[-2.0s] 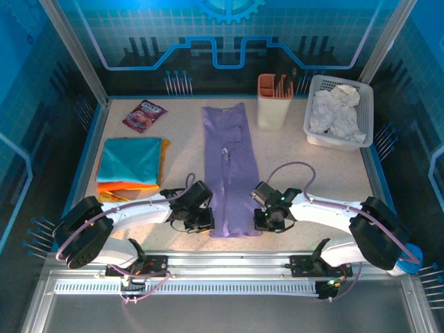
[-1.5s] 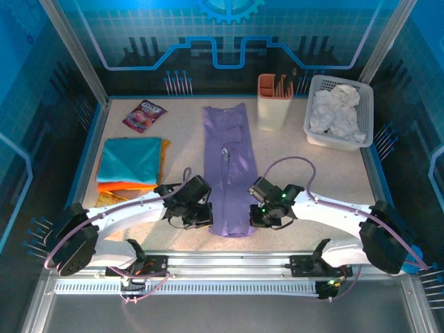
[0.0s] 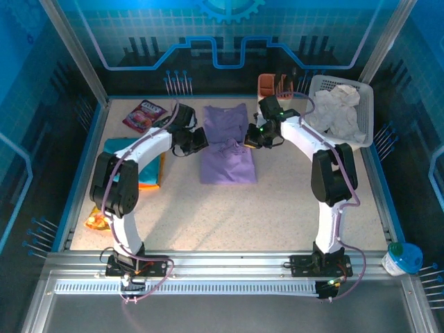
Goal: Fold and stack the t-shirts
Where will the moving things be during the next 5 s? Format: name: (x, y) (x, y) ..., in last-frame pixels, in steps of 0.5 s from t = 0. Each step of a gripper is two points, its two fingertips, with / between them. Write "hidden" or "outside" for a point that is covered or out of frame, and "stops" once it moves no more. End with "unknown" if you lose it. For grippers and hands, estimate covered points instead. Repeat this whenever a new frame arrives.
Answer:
purple t-shirt: (228, 146) (228, 145) (228, 145) (228, 145) (228, 145) (228, 145) (232, 152) (230, 172) (227, 178) (226, 168) (227, 163)
robot's left gripper: (206, 147)/(206, 146) (199, 144)/(210, 137) (194, 158)/(204, 153) (200, 186)/(207, 182) (202, 186)/(206, 183) (206, 181)/(206, 181) (205, 187)/(205, 187) (201, 223)/(201, 223) (200, 211)/(200, 211) (197, 179)/(197, 179) (198, 160)/(198, 160)
robot's right gripper: (246, 145)/(246, 145) (242, 138)/(254, 143) (250, 156)/(264, 163) (247, 178)/(260, 183) (244, 176)/(255, 181) (249, 178)/(249, 178) (253, 188)/(253, 188) (259, 215)/(260, 215) (260, 204)/(260, 204) (254, 166)/(255, 166) (250, 147)/(250, 147)

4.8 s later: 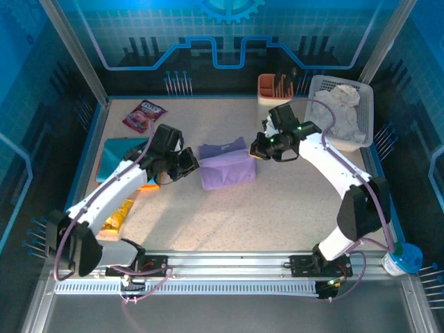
purple t-shirt: (227, 165) (226, 160) (226, 155) (225, 152) (225, 151) (226, 153) (227, 156) (228, 162) (231, 176) (235, 178) (235, 178)
robot's left gripper: (197, 167)/(197, 167) (198, 151)/(199, 151) (197, 140)/(198, 140) (193, 139)/(193, 139) (186, 135)/(196, 129) (216, 147)/(225, 141) (217, 166)/(224, 160) (217, 175)/(224, 170) (203, 188)/(211, 183) (203, 170)/(212, 165) (199, 187)/(212, 182)
robot's right gripper: (251, 154)/(252, 154) (247, 139)/(247, 139) (242, 132)/(243, 132) (239, 128)/(239, 128) (232, 124)/(246, 132) (231, 132)/(243, 143) (230, 150)/(240, 160) (235, 162)/(243, 172) (238, 179)/(249, 189) (235, 153)/(247, 162) (244, 164)/(256, 174)

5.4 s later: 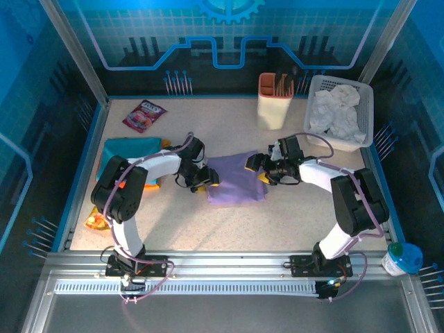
purple t-shirt: (235, 178) (236, 178) (238, 177) (220, 173) (176, 162) (155, 152) (147, 152) (140, 151) (134, 152) (132, 154) (128, 156)
robot's left gripper: (206, 190)/(217, 185) (209, 188)/(218, 184) (217, 184)/(219, 183) (198, 179)/(200, 179) (162, 159)/(163, 159) (147, 146)/(148, 147) (137, 142)/(139, 143) (128, 143)/(130, 144) (115, 143)/(116, 144) (112, 145)/(114, 145) (95, 142)/(121, 149)
robot's right gripper: (246, 167)/(258, 177) (249, 168)/(260, 178) (255, 164)/(266, 174) (259, 165)/(269, 177) (259, 161)/(268, 172) (258, 157)/(267, 168) (258, 158)/(267, 169) stops

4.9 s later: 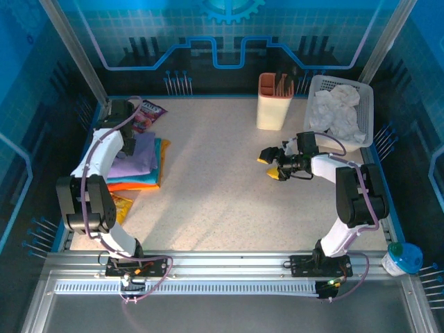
robot's left gripper: (96, 141)/(121, 149) (125, 134)/(150, 140) (143, 167)/(156, 169) (148, 168)/(154, 169) (152, 172)/(153, 173) (140, 171)/(156, 175) (118, 162)/(134, 155) (115, 176)/(125, 165) (116, 180)/(126, 167) (119, 153)/(141, 140) (138, 156)/(160, 151)
robot's right gripper: (258, 160)/(267, 172) (258, 162)/(267, 174) (259, 165)/(268, 178) (259, 166)/(268, 178) (259, 166)/(268, 178) (259, 165)/(267, 177) (259, 166)/(268, 178) (262, 168)/(270, 180) (262, 168)/(271, 180) (272, 152)/(284, 163) (304, 149)/(328, 155)

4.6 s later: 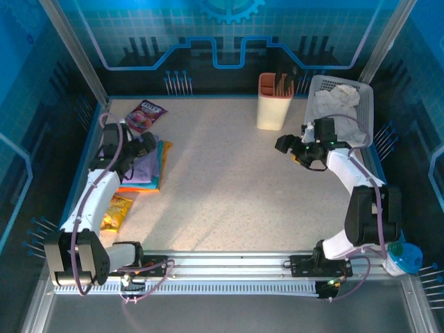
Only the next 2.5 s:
robot's left gripper: (125, 150)/(148, 140) (139, 158)/(161, 154) (139, 155)/(162, 152) (142, 155)/(164, 154) stops
robot's right gripper: (276, 147)/(291, 157) (305, 155)/(329, 160) (301, 159)/(325, 161) (299, 154)/(323, 155) (287, 161)/(310, 158) (286, 157)/(309, 154)

